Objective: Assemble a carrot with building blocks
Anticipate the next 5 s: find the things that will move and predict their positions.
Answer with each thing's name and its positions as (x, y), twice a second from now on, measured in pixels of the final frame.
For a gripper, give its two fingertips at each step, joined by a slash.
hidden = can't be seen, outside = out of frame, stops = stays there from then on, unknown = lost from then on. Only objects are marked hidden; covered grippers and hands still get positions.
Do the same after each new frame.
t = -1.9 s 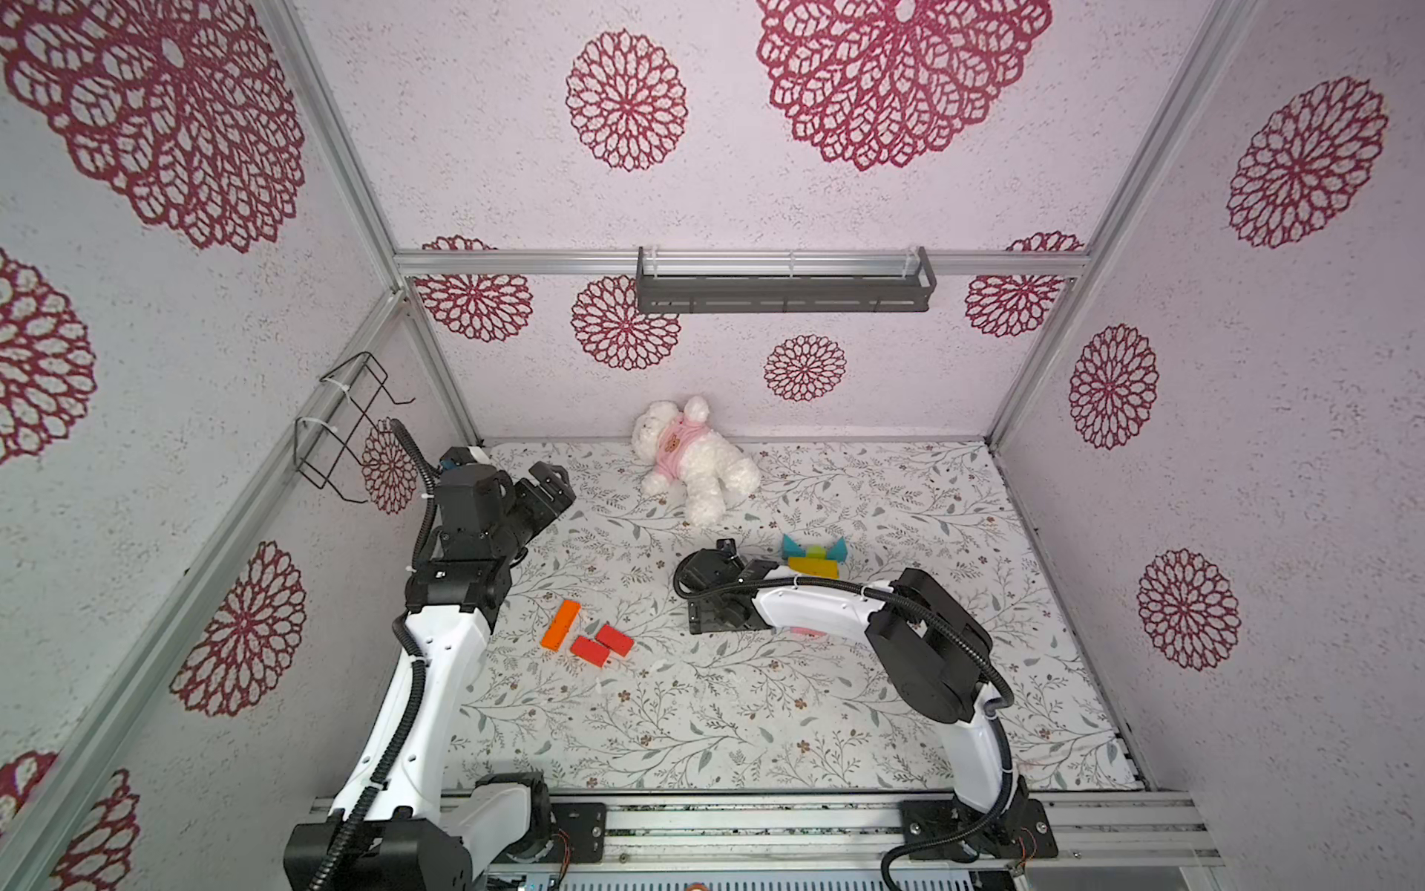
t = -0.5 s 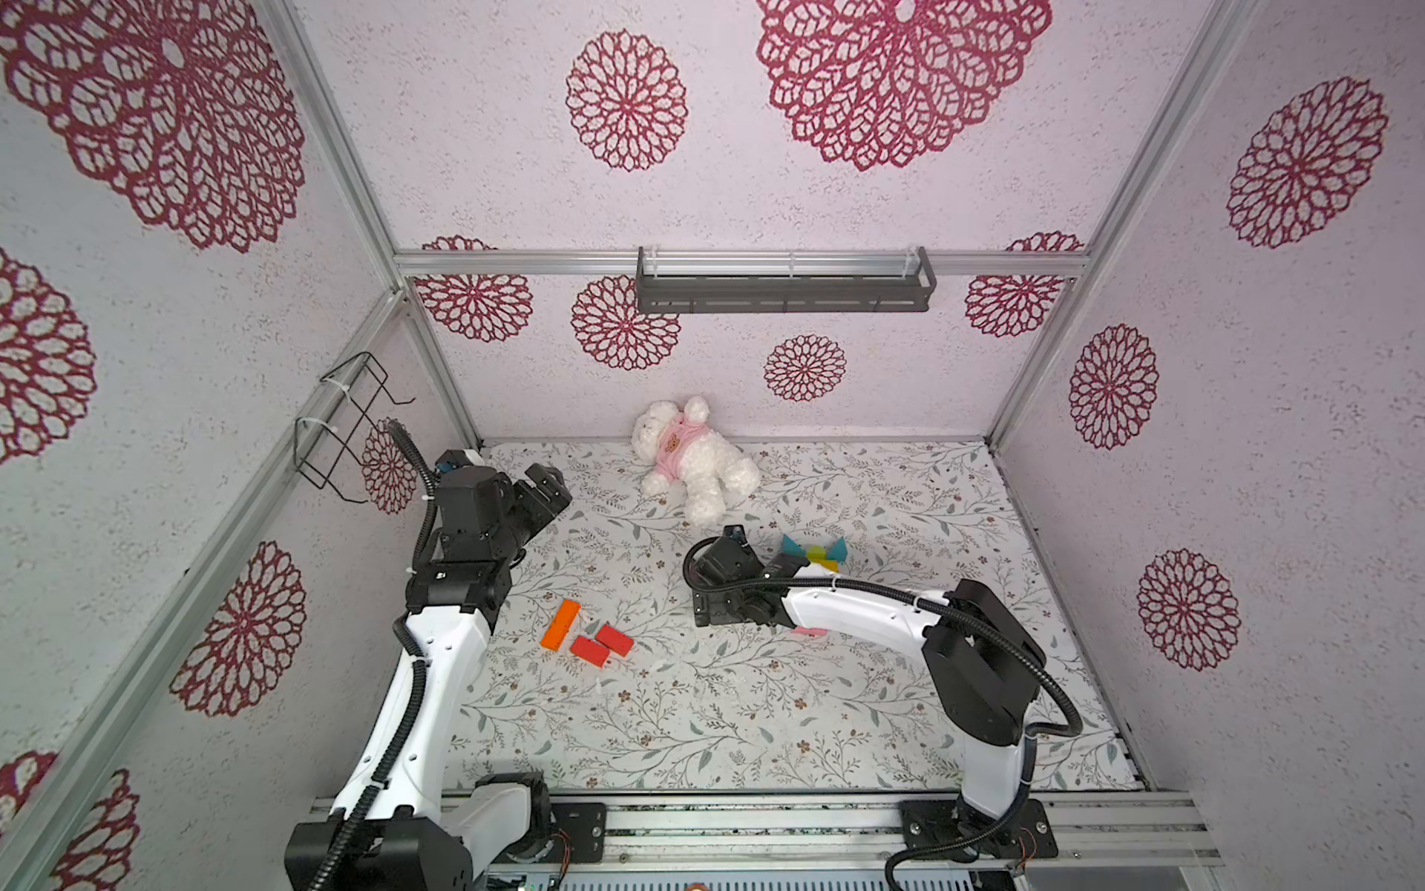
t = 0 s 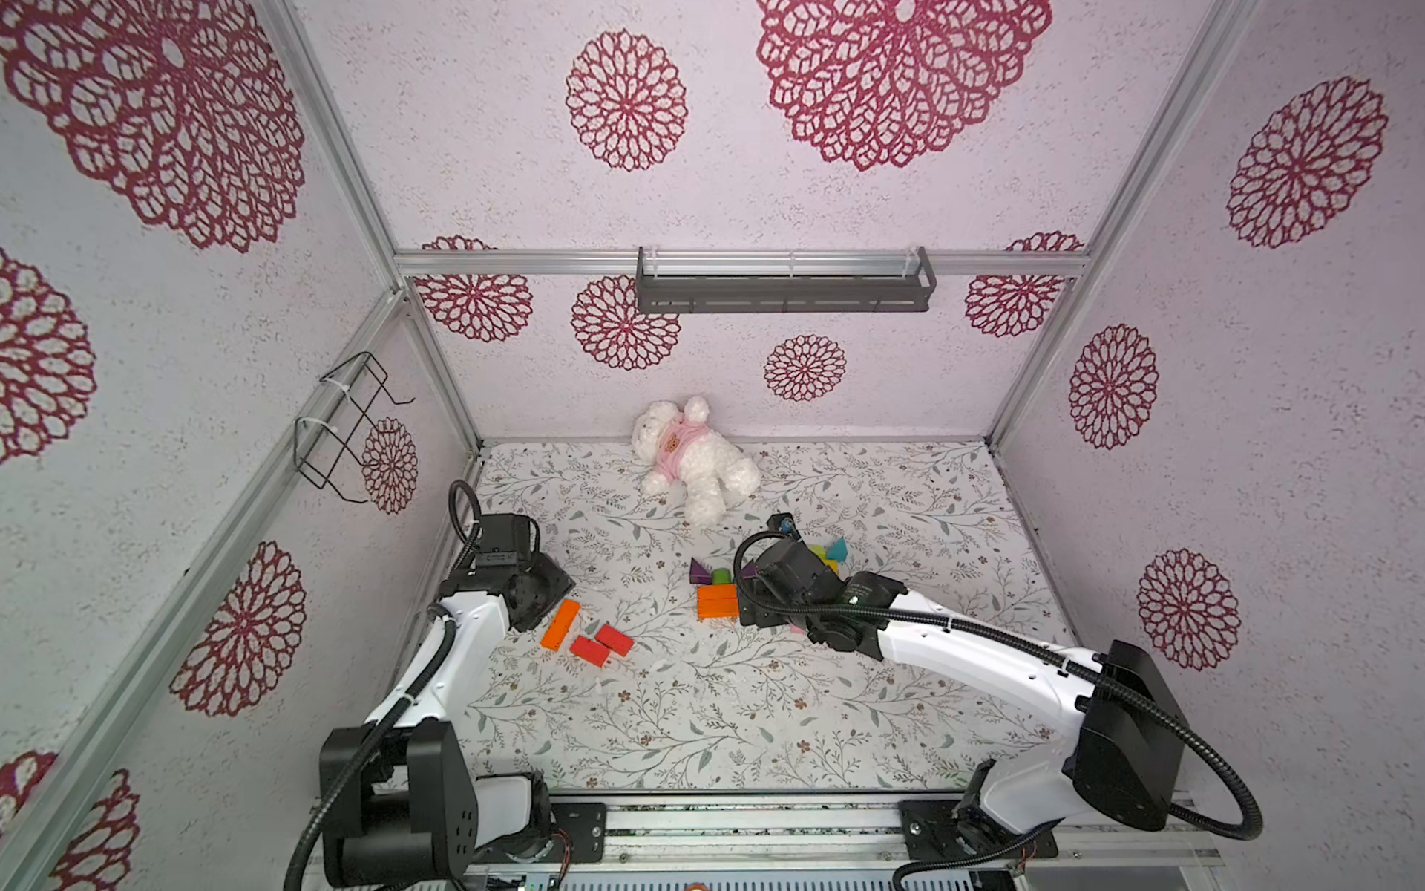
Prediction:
orange rectangular block: (561, 624) (559, 628) (570, 628) (572, 617) (674, 609) (715, 642) (733, 666) (733, 666) hidden hidden hidden
robot's left gripper: (544, 603)/(567, 580) (541, 628)/(578, 608) (551, 638)/(587, 622) (561, 625)/(579, 619) (659, 583)/(678, 585) (710, 638)/(726, 649) (718, 653)/(745, 678) (603, 490)/(666, 501) (546, 498)/(602, 477) stops
robot's right gripper: (739, 592)/(791, 584) (758, 592)/(811, 584) (762, 587)/(816, 580) (761, 586)/(813, 579) (798, 581)/(852, 579) (833, 572)/(888, 577) (829, 572)/(886, 575) (762, 619)/(814, 597) (718, 677)/(757, 641) (713, 681)/(750, 645) (708, 668)/(750, 641)

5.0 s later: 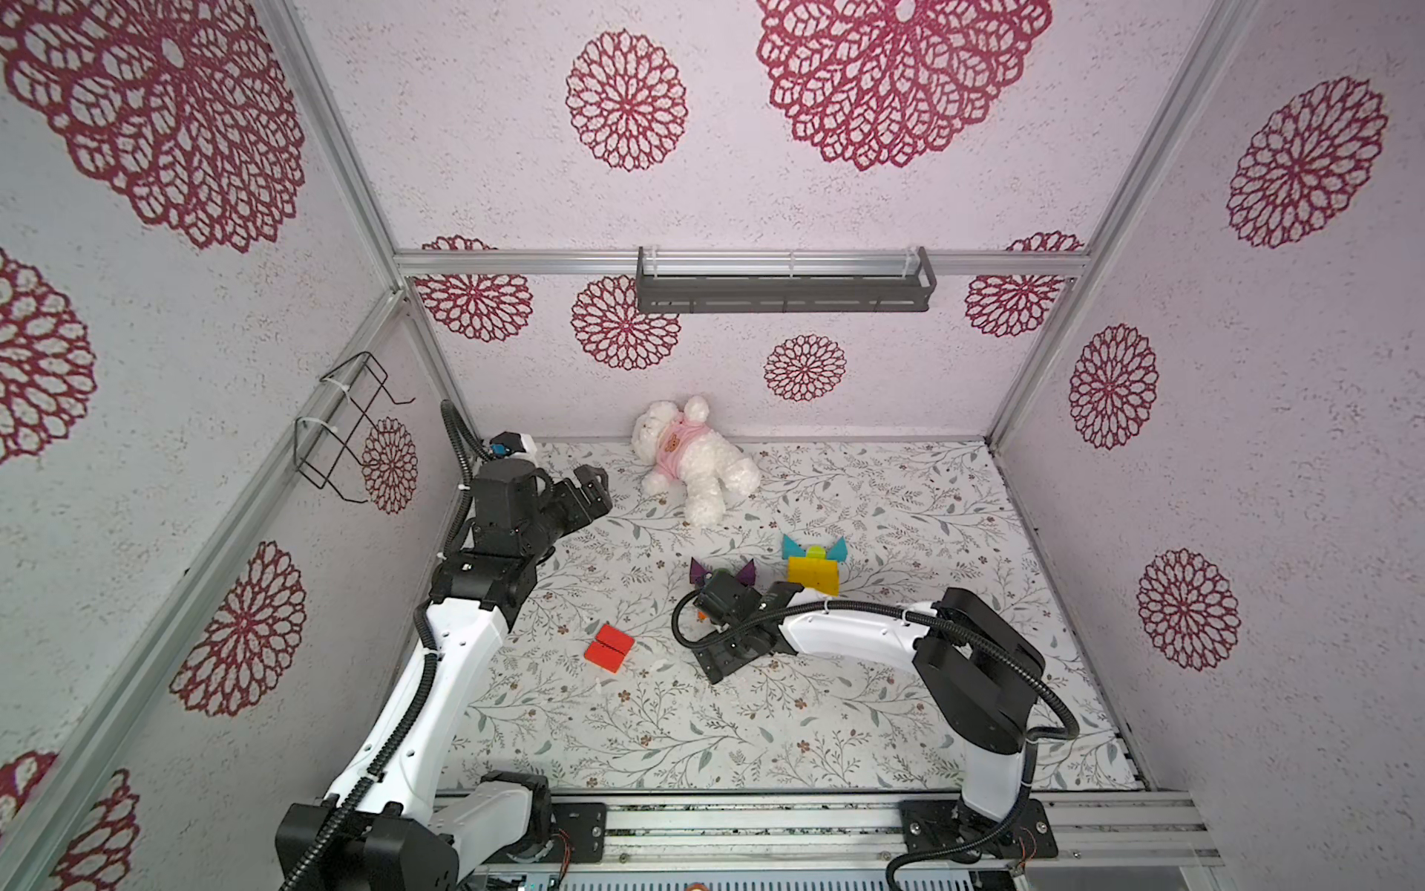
robot's right gripper: (706, 663)/(748, 637) (696, 640)/(744, 628) (702, 632)/(751, 626) (704, 627)/(753, 624) (701, 624)/(750, 620) (699, 621)/(749, 618) (699, 618)/(750, 617) (697, 616)/(750, 617) (696, 614)/(749, 615) (703, 620)/(757, 613) (694, 631)/(742, 618)

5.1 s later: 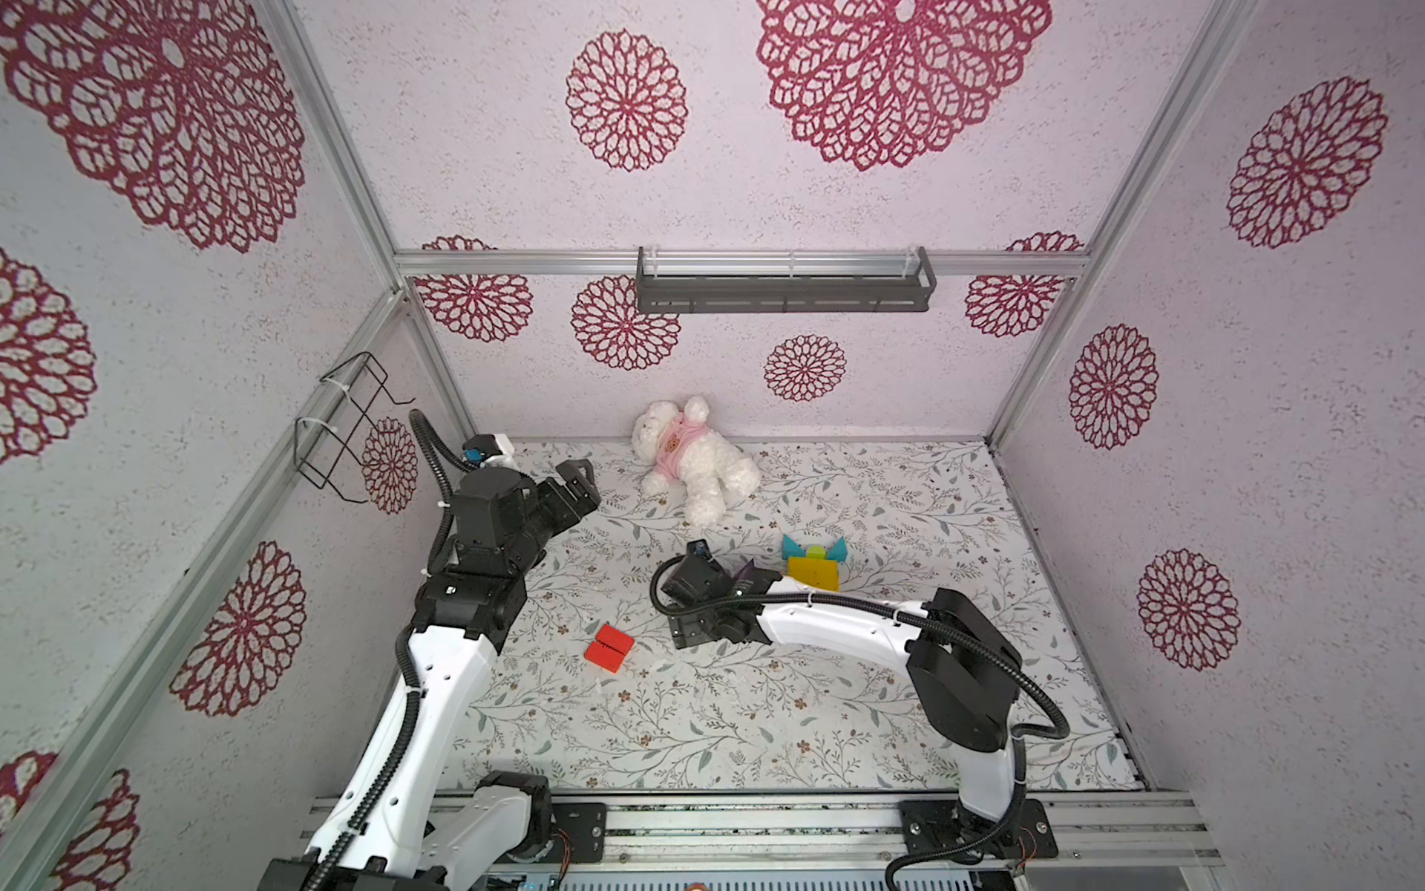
robot's left gripper: (539, 494)/(588, 464) (497, 502)/(548, 464) (504, 503)/(555, 466) (508, 503)/(558, 466) (516, 505)/(566, 469) (522, 505)/(571, 470) (525, 504)/(573, 470) (536, 505)/(582, 470) stops
robot's right gripper: (678, 625)/(726, 612) (592, 639)/(640, 616) (591, 643)/(634, 616) (623, 662)/(665, 633) (630, 668)/(674, 646) (642, 667)/(677, 652) (652, 651)/(687, 637) (716, 650)/(752, 644) stops

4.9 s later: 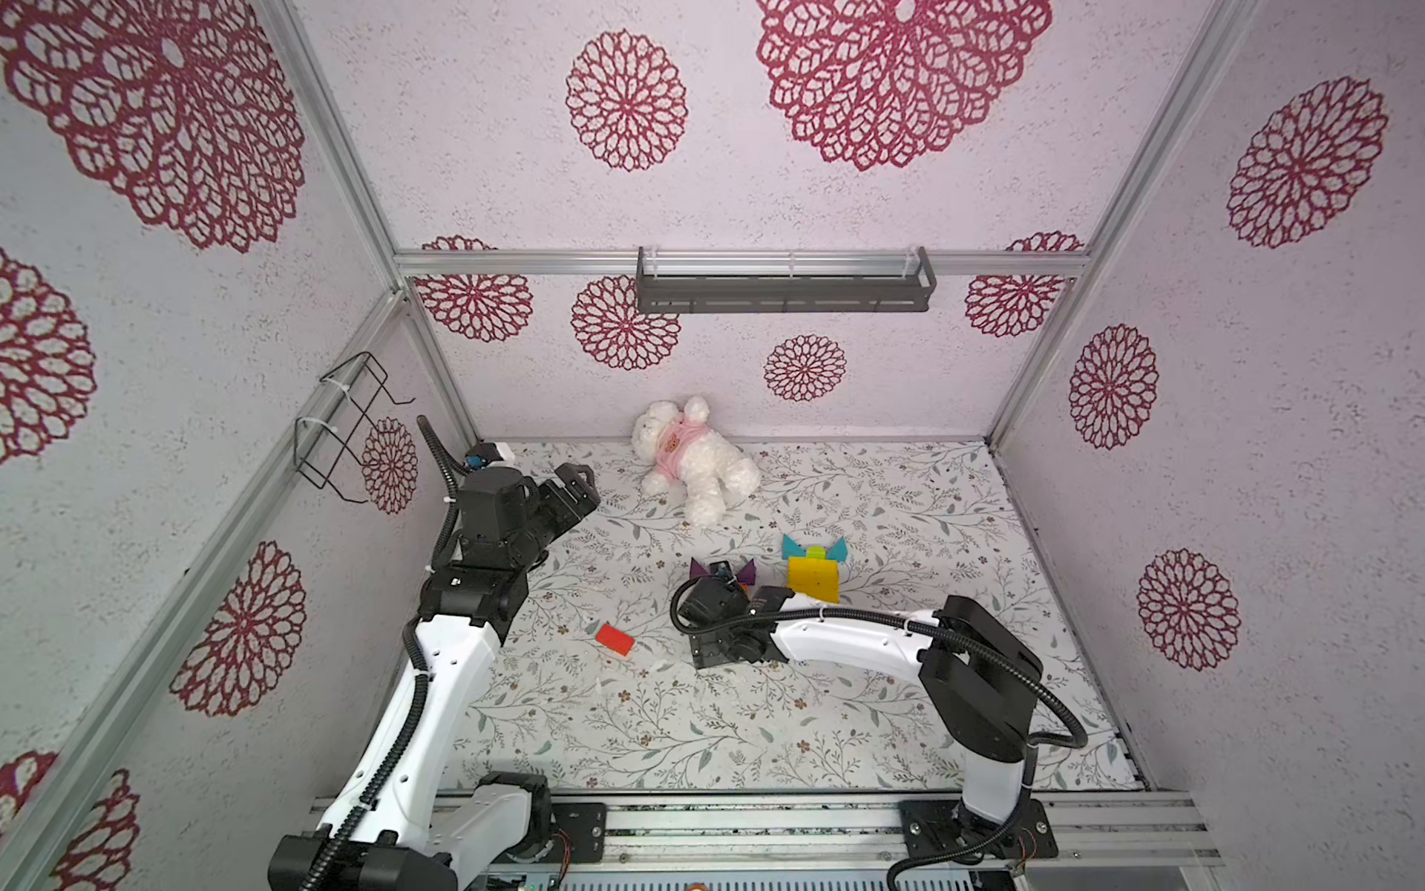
robot's left gripper: (545, 504)/(590, 470) (552, 505)/(596, 471) (552, 505)/(596, 471) (552, 505)/(596, 471) (552, 505)/(596, 471) (552, 505)/(596, 472) (551, 505)/(595, 472) (477, 510)/(522, 467) stops
robot's right gripper: (701, 645)/(747, 636) (730, 658)/(764, 648) (729, 657)/(762, 647) (724, 653)/(757, 642) (731, 658)/(764, 647) (737, 651)/(770, 641) (735, 650)/(769, 639) (666, 619)/(702, 602) (628, 633)/(657, 611) (603, 645)/(622, 624) (611, 648)/(623, 635)

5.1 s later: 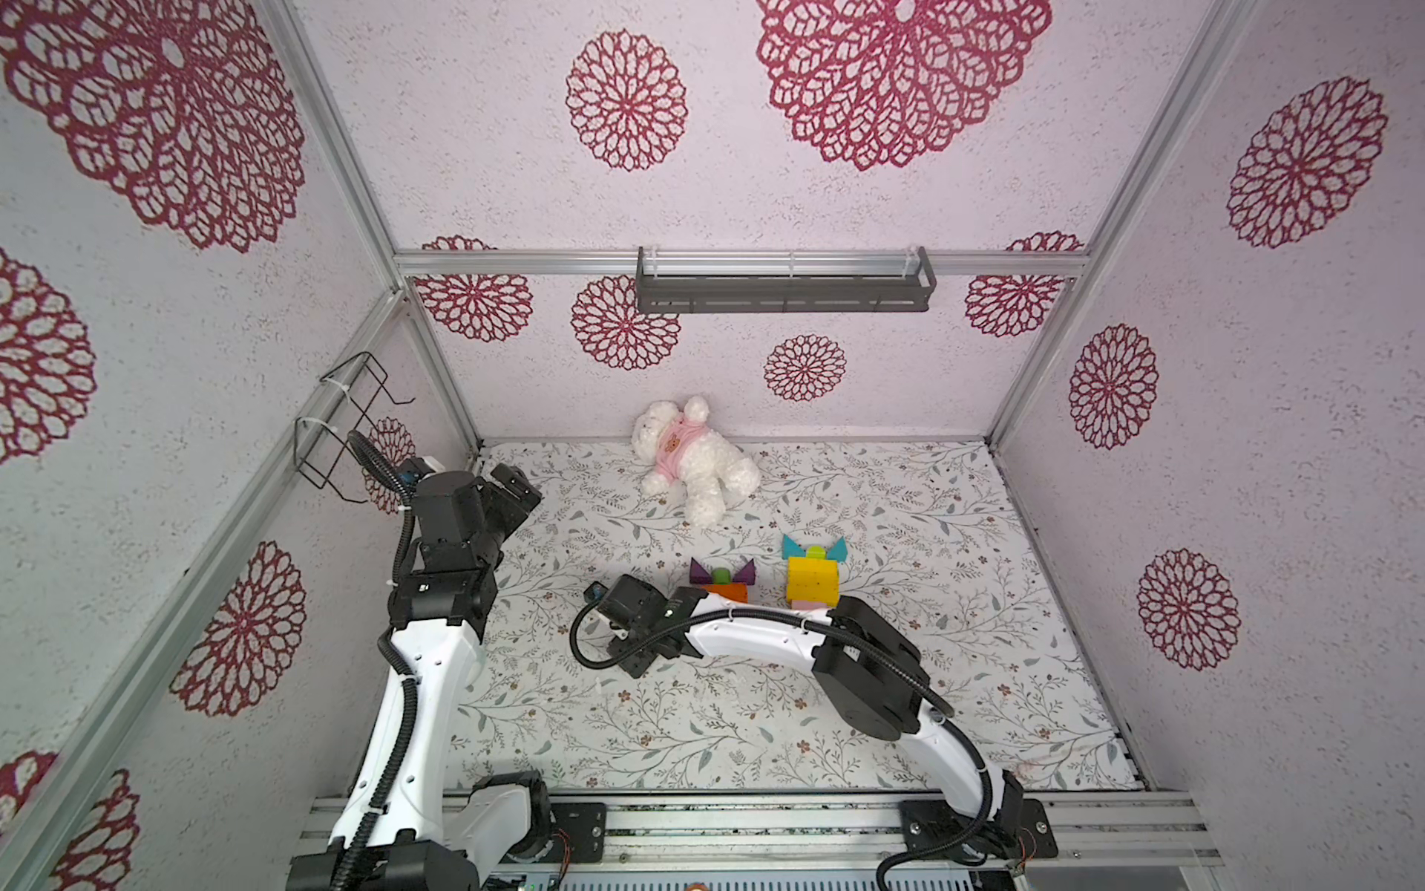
robot's left gripper: (475, 516)/(518, 471) (479, 515)/(521, 471) (484, 516)/(525, 472) (487, 515)/(528, 472) (487, 515)/(528, 471) (491, 515)/(531, 472) (494, 515)/(533, 472) (495, 515)/(535, 472) (528, 514)/(569, 474) (537, 512)/(577, 474) (539, 512)/(580, 474)
robot's right gripper: (621, 652)/(632, 640) (698, 674)/(709, 660) (720, 682)/(741, 659) (749, 691)/(772, 671) (745, 679)/(771, 659) (707, 657)/(753, 639) (710, 673)/(756, 659) (710, 670)/(745, 662) (710, 662)/(745, 656) (708, 658)/(748, 652) (718, 648)/(765, 642)

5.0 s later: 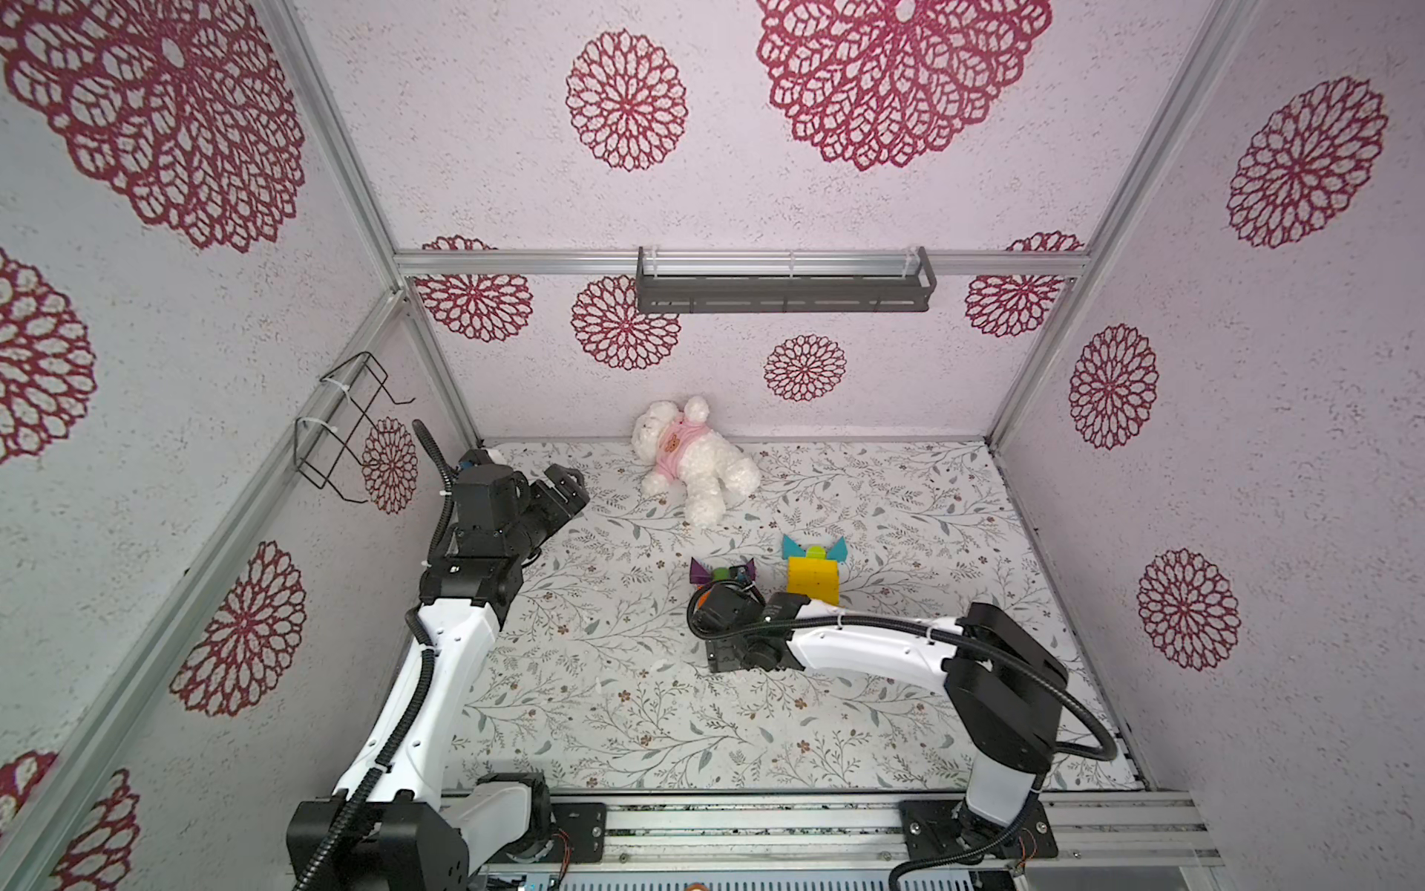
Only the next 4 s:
robot's left gripper: (539, 512)/(580, 474) (539, 509)/(581, 474) (539, 509)/(582, 474) (541, 509)/(583, 475) (568, 476)/(629, 461) (486, 599)/(542, 580) (499, 553)/(555, 542) stops
robot's right gripper: (718, 648)/(765, 642) (740, 644)/(785, 634) (732, 670)/(777, 656) (730, 672)/(774, 657) (757, 529)/(823, 512) (921, 559)/(984, 563) stops

